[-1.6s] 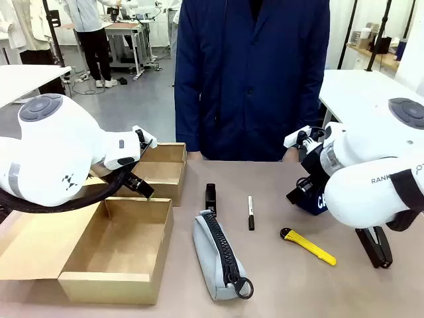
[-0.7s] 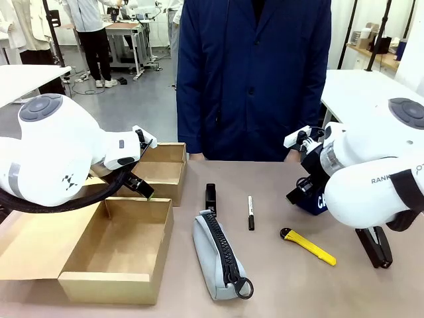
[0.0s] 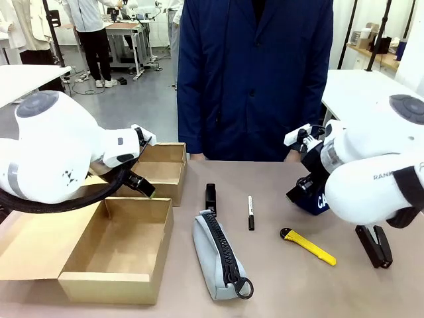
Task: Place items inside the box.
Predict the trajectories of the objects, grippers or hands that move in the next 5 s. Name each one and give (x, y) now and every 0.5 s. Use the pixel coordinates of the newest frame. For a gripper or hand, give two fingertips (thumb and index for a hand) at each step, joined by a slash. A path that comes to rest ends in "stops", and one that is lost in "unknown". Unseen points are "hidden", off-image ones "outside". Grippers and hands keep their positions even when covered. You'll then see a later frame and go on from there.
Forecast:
black stapler with metal strip: (374, 245) (374, 245) (374, 245) (374, 245) (374, 245) (374, 245) (374, 245) (351, 209) (312, 149) (263, 131) (211, 124)
hand on the left: (203, 168)/(197, 177) (203, 168)/(197, 177) (203, 168)/(197, 177) (203, 168)/(197, 178) (202, 167)/(196, 177) (201, 166)/(196, 176) (200, 161)/(196, 169) (202, 157)/(199, 164) (206, 154)/(207, 160) (212, 136)/(208, 150) (219, 114)/(208, 137)
hand on the right: (284, 168)/(290, 178) (284, 168)/(290, 178) (285, 168)/(290, 178) (285, 168)/(290, 178) (300, 154)/(299, 167) (315, 140)/(309, 156) (359, 233)/(379, 251) (341, 215)/(357, 234) (304, 148)/(311, 169) (271, 125)/(271, 144) (240, 112)/(233, 129)
robot's left gripper: (154, 195)/(132, 182) (126, 158)/(100, 162) (15, 98)/(7, 131) outside outside stops
robot's right gripper: (311, 182)/(288, 197) (344, 163)/(315, 160) outside outside outside outside outside outside outside outside (399, 172)/(367, 156)

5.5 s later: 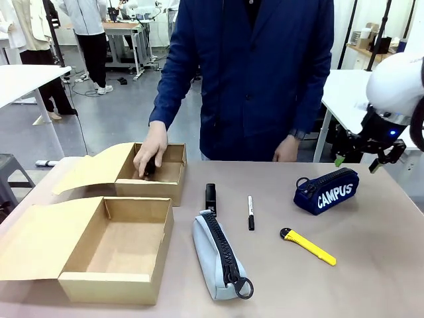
light grey pencil case: (220, 256) (220, 256) (220, 256) (220, 256) (220, 256) (220, 256) (220, 256) (220, 256) (220, 253) (222, 245) (211, 204)
navy CAMPUS pencil case: (327, 191) (327, 191) (327, 191) (327, 191) (327, 191) (327, 191) (327, 191) (327, 191) (331, 190) (341, 188) (363, 196)
hand on the left: (158, 166)/(141, 176) (158, 176)/(144, 180) outside outside outside outside outside outside (226, 165)/(226, 177) (226, 199)/(229, 212) (210, 178)/(215, 189)
robot's right gripper: (371, 171)/(338, 164) (368, 171)/(337, 164) (368, 172)/(336, 165) (362, 184)/(331, 169) (342, 186)/(323, 168) (338, 185)/(320, 168) (342, 201)/(325, 185) (338, 199)/(325, 187) (334, 196)/(330, 191) (340, 192)/(338, 191) (378, 196)/(375, 194)

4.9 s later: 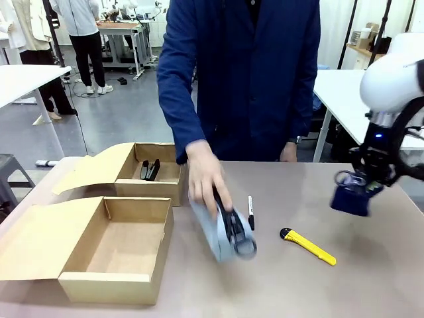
light grey pencil case: (222, 223) (165, 129) (159, 149) (164, 166) (165, 168) (165, 168) hidden hidden hidden hidden hidden
navy CAMPUS pencil case: (358, 190) (384, 221) (373, 237) (269, 233) (140, 216) (120, 231) (110, 242) (110, 247) (111, 249) (117, 246) (117, 245)
hand on the left: (222, 196)/(229, 210) (164, 103)/(156, 106) (158, 133)/(150, 140) (166, 155)/(157, 166) (161, 159)/(152, 167) outside outside outside outside outside outside
hand on the right: (281, 161)/(286, 170) (280, 168)/(284, 178) (277, 170)/(282, 180) outside (279, 169)/(284, 178) outside outside outside outside outside outside
robot's right gripper: (366, 191)/(364, 190) (378, 213)/(374, 212) (361, 231)/(357, 230) (264, 224)/(260, 223) (145, 204)/(142, 202) (122, 220)/(119, 219) (120, 226)/(117, 225) (122, 236)/(120, 236) (132, 242)/(108, 235) (134, 239)/(101, 229) (130, 230)/(94, 220)

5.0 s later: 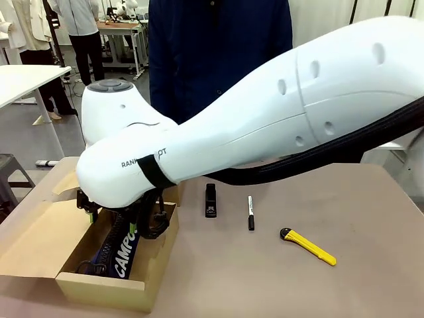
white marker with black cap: (251, 213) (251, 213) (251, 211) (249, 201) (247, 191) (245, 181) (187, 156) (140, 166) (139, 173) stops
hand on the left: outside outside (188, 147)/(182, 158) (207, 156)/(203, 167) (226, 164)/(223, 177) (245, 173)/(243, 186) (192, 150)/(187, 162) (143, 159)/(140, 168) (161, 152)/(155, 159) (202, 142)/(198, 148) outside
hand on the right: outside outside outside outside outside (290, 168)/(295, 178) (290, 167)/(295, 177) (290, 169)/(294, 178) (284, 168)/(289, 178) (275, 167)/(280, 177) (268, 164)/(272, 174)
robot's right gripper: (130, 230)/(94, 220) (152, 218)/(106, 206) (251, 195)/(222, 160) (258, 196)/(232, 160) (258, 196)/(232, 160) (278, 202)/(262, 162) (379, 182)/(378, 135) outside outside outside outside

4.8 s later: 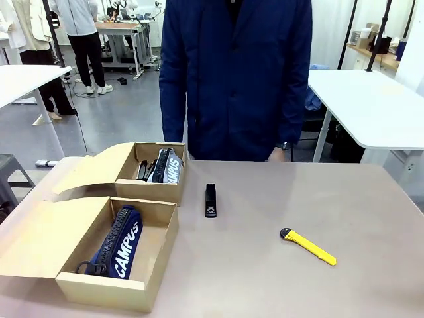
yellow utility knife: (308, 246) (308, 246) (308, 246) (308, 246) (306, 243) (299, 234) (290, 214) (258, 164) (221, 131) (187, 132) (145, 154)
hand on the left: outside outside outside outside outside outside (195, 159)/(190, 165) (207, 146)/(207, 155) (213, 131)/(218, 145) (178, 132)/(175, 142) (144, 151)/(134, 161)
hand on the right: (268, 164)/(272, 174) outside outside (266, 168)/(273, 179) (282, 207)/(292, 218) (284, 218)/(293, 231) (281, 214)/(290, 229) (251, 163)/(257, 175) (223, 127)/(222, 138) (235, 132)/(234, 143) outside
robot's right gripper: outside (349, 209)/(329, 172) (259, 215)/(226, 198) (267, 214)/(233, 197) (283, 242)/(250, 226) outside outside outside outside/(407, 153) (302, 190)/(270, 177) (306, 190)/(274, 177)

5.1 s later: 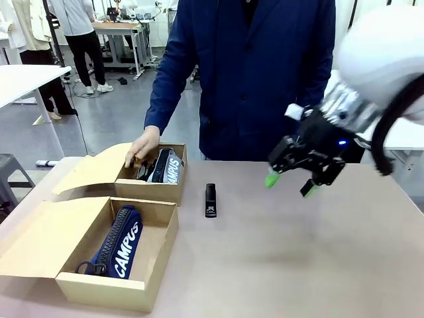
yellow utility knife: (137, 161) (138, 167) (138, 170) stops
black stapler with white logo: (211, 200) (211, 200) (211, 200) (211, 200) (211, 200) (212, 200) (219, 192) (225, 189) (228, 195) (230, 200) (224, 203)
cardboard box with hinged lid: (131, 172) (131, 172) (131, 172) (131, 172) (131, 172) (131, 172) (131, 172) (131, 170) (129, 168) (128, 165) (140, 164)
hand on the left: (139, 157)/(127, 166) (141, 170)/(131, 175) (143, 179)/(134, 182) (149, 156)/(139, 164) (170, 151)/(163, 161) outside outside outside outside (114, 113)/(118, 131) (125, 110)/(135, 122)
hand on the right: outside outside (276, 164)/(282, 174) (275, 164)/(280, 174) (270, 165)/(275, 175) (266, 163)/(272, 173) (266, 163)/(272, 173) (230, 162)/(234, 175) (170, 159)/(171, 177) (110, 155)/(107, 179) (114, 132)/(103, 157)
robot's right gripper: (299, 195)/(266, 185) (248, 193)/(216, 193) (222, 196)/(192, 199) (226, 196)/(198, 198) (214, 202)/(211, 202) (217, 202)/(207, 203) (218, 199)/(208, 199) (269, 189)/(254, 188) (340, 220)/(323, 215) (305, 219)/(290, 212) (202, 208)/(189, 201)

